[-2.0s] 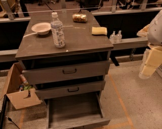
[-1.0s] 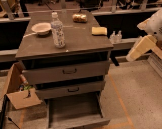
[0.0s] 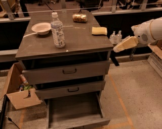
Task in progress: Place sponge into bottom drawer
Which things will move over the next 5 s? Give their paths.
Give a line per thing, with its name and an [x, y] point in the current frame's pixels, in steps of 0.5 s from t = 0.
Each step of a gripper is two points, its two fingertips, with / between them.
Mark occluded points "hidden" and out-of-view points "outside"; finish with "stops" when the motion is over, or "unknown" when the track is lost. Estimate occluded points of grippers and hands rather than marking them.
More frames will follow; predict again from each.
yellow sponge: [99, 31] [99, 31] [99, 31] [99, 31] [99, 31] [99, 31] [99, 31] [100, 31] [100, 30] [101, 30] [104, 29]
robot gripper with yellow fingers: [115, 50]/[132, 27] [113, 50]/[132, 29] [110, 46]/[128, 29] [105, 41]/[123, 28] [101, 36]/[118, 28] [100, 36]/[116, 29] [98, 36]/[114, 30] [97, 35]/[108, 30] [97, 34]/[102, 29] [98, 33]/[101, 28] [101, 33]/[103, 28]

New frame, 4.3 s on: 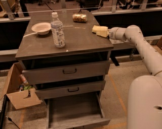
yellow sponge: [100, 30] [103, 30] [106, 29] [107, 30] [107, 34] [106, 38] [105, 44] [99, 60] [96, 72] [94, 79] [93, 81]
robot gripper with yellow fingers: [97, 33]/[100, 28] [100, 33]/[102, 28] [103, 33]/[105, 28] [105, 34]/[107, 29] [105, 38]/[107, 32] [105, 42]/[107, 35] [104, 49]/[105, 42] [100, 65]/[101, 57] [96, 77]/[97, 69] [94, 84]/[95, 76] [93, 86]/[94, 79]

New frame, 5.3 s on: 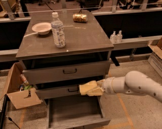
yellow sponge: [88, 88] [80, 93] [75, 102] [75, 104] [76, 110] [76, 113] [76, 113] [75, 112] [74, 111] [76, 112] [77, 115]
robot gripper with yellow fingers: [88, 93]/[89, 86] [80, 98]/[80, 91] [75, 107]/[76, 99] [76, 109]/[76, 102] [76, 115]/[77, 108] [76, 117]/[77, 111] [76, 117]/[77, 111] [75, 116]/[76, 110] [73, 115]/[75, 110] [75, 115]/[77, 109] [77, 116]/[79, 108]

